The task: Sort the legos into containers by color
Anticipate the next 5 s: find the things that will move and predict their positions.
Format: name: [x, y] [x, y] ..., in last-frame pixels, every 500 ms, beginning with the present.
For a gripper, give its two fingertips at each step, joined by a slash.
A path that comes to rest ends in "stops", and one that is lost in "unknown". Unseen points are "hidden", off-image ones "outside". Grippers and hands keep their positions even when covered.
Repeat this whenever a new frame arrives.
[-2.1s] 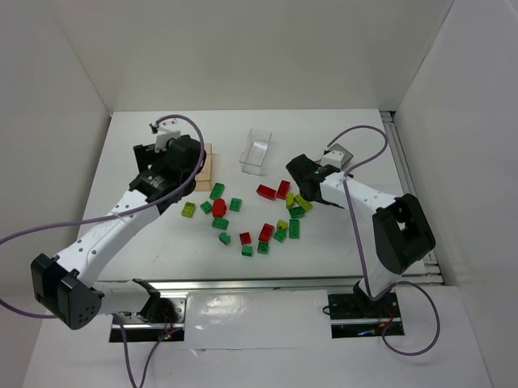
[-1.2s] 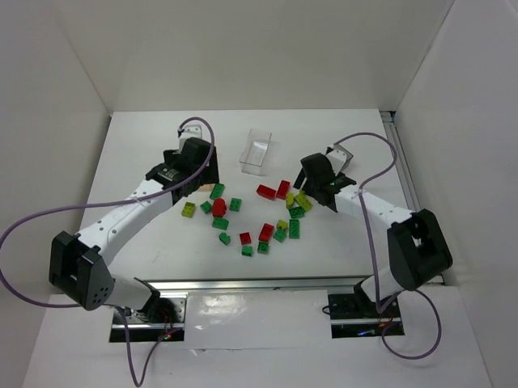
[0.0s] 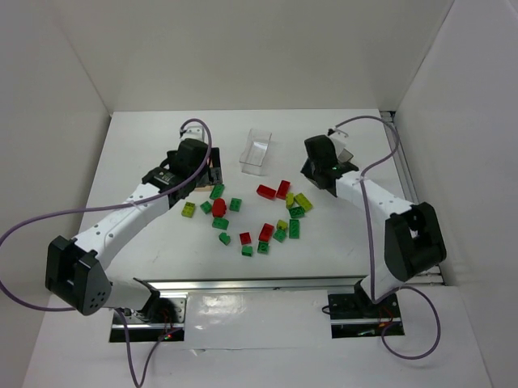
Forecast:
lime narrow brick: [290, 200] [290, 200] [290, 200] [290, 200] [290, 200] hidden hidden hidden hidden hidden [321, 166]
robot's right gripper: [309, 168]/[314, 170] [327, 149]/[332, 152] [325, 155]/[335, 160] [280, 191]/[294, 191] [283, 200]/[293, 199] [287, 199]/[293, 199] [313, 166]/[320, 167] [314, 160]/[331, 164] [298, 194]/[323, 196] [298, 202]/[312, 202] [301, 185]/[310, 185]

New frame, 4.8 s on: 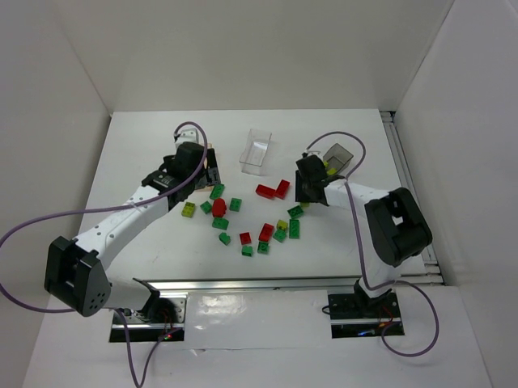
lime long brick: [304, 199] hidden hidden [338, 160] [338, 160] [338, 160] [338, 160] hidden hidden [338, 160] [338, 160]
small lime brick: [282, 225] [282, 225] [282, 225] [282, 225] hidden hidden hidden hidden [322, 175] hidden hidden
robot's left gripper: [187, 178]/[214, 174] [188, 177]/[215, 172] [188, 177]/[215, 172] [188, 174]/[215, 168] [188, 174]/[215, 168] [189, 174]/[215, 168] [189, 177]/[215, 171] [182, 179]/[209, 173] [158, 179]/[183, 168] [166, 203]/[190, 194] [175, 215]/[196, 209]
robot's right gripper: [299, 197]/[308, 197] [319, 161]/[328, 163] [325, 144]/[344, 151] [286, 202]/[304, 203] [273, 225]/[291, 223] [278, 221]/[287, 220] [297, 183]/[307, 184] [322, 156]/[332, 158] [314, 155]/[328, 159] [269, 177]/[287, 177] [285, 170]/[304, 172]

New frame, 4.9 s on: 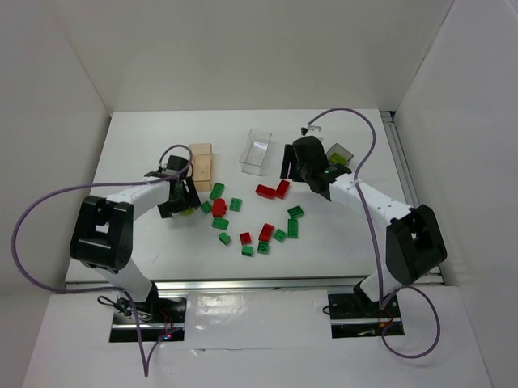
lime chunky brick: [188, 209] [188, 213] [215, 190] [287, 168] [308, 166] [316, 168] [321, 170] hidden hidden hidden hidden
red long brick: [282, 189] [282, 189] [282, 189] [282, 189] [282, 189] [282, 189] [282, 189] [282, 189] [282, 189] [279, 181] [260, 162]
robot's left gripper: [172, 215]/[194, 208] [180, 213]/[195, 209] [204, 188]/[218, 185] [286, 164]/[299, 164] [316, 158]/[327, 158] [321, 159]/[340, 158] [262, 152]/[285, 150] [177, 156]/[201, 147] [173, 167]/[196, 158] [170, 169]/[193, 160] [178, 190]/[202, 182]
robot's right gripper: [283, 170]/[302, 172] [286, 172]/[305, 174] [303, 168]/[322, 172] [348, 166]/[367, 178] [362, 175]/[381, 189] [361, 176]/[381, 191] [305, 192]/[328, 196] [277, 183]/[296, 189] [279, 182]/[293, 187] [278, 176]/[286, 178] [254, 138]/[265, 140]

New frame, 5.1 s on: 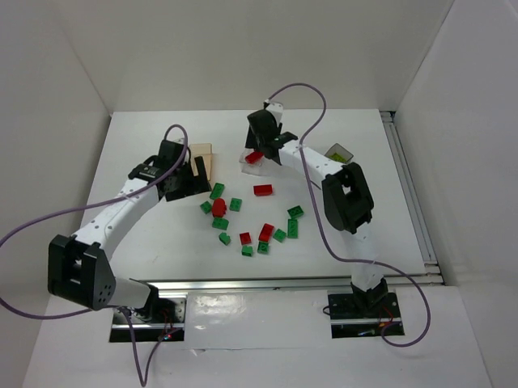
red long brick: [263, 190] [263, 190] [263, 189] [264, 184] hidden [257, 143] [257, 143] [257, 143] [257, 143] hidden [257, 143]
red rounded brick: [219, 208] [219, 208] [219, 208] [219, 208] [219, 208] [219, 208] [219, 208] [224, 203] [239, 167] [258, 148] [261, 143]
robot's left gripper: [184, 195]/[209, 189] [182, 197]/[207, 192] [181, 197]/[206, 191] [180, 197]/[205, 191] [187, 199]/[212, 195] [201, 212]/[225, 211] [209, 209]/[227, 210] [217, 202]/[229, 203] [234, 163]/[246, 163] [247, 150]/[269, 151] [227, 177]/[251, 180]
robot's right gripper: [252, 141]/[266, 144] [257, 179]/[281, 179] [250, 187]/[271, 185] [254, 173]/[271, 172] [246, 134]/[268, 134] [268, 142]/[291, 143] [285, 154]/[308, 156] [287, 154]/[309, 156] [299, 154]/[322, 158] [310, 163]/[334, 168] [301, 181]/[325, 184]

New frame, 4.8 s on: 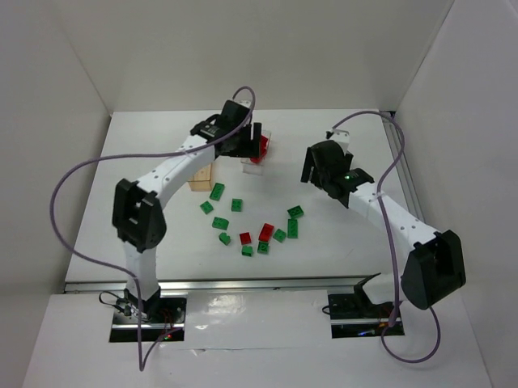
green square brick: [236, 205] [236, 205] [236, 205] [230, 190] hidden hidden hidden hidden hidden [206, 167] hidden
green long brick: [217, 191] [217, 191] [217, 191] [217, 191] [217, 191] [217, 191] [217, 191] [218, 190] [212, 183] [203, 172] hidden
robot's left gripper: [238, 154]/[259, 155] [226, 203]/[248, 206] [229, 203]/[245, 205] [231, 197]/[239, 197] [202, 157]/[210, 156] [203, 161]/[223, 160] [204, 196]/[227, 197] [209, 195]/[222, 196] [219, 181]/[226, 181] [197, 159]/[206, 158] [192, 172]/[213, 169]
robot's right gripper: [308, 173]/[332, 177] [295, 183]/[319, 186] [296, 184]/[320, 187] [299, 184]/[323, 186] [300, 183]/[323, 186] [299, 185]/[323, 187] [296, 186]/[320, 188] stops

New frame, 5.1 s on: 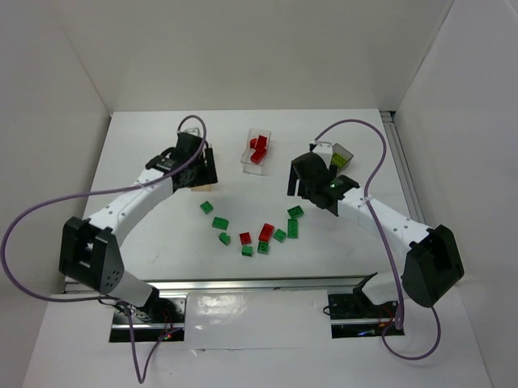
green square brick: [206, 207] [206, 207] [206, 207] hidden [200, 179] hidden [200, 179] hidden hidden hidden hidden
green rectangular brick: [220, 223] [220, 223] [220, 223] [220, 223] [220, 223] [220, 223] [223, 222] [232, 219] [235, 217] [238, 217] [236, 209]
robot's left gripper: [191, 182]/[213, 179] [194, 215]/[212, 205] [204, 204]/[211, 200] [198, 164]/[205, 161] [190, 166]/[210, 159] [206, 206]/[230, 204] [212, 224]/[232, 225] [229, 209]/[252, 210] [218, 218]/[243, 212] [231, 222]/[246, 212] [230, 208]/[236, 205]

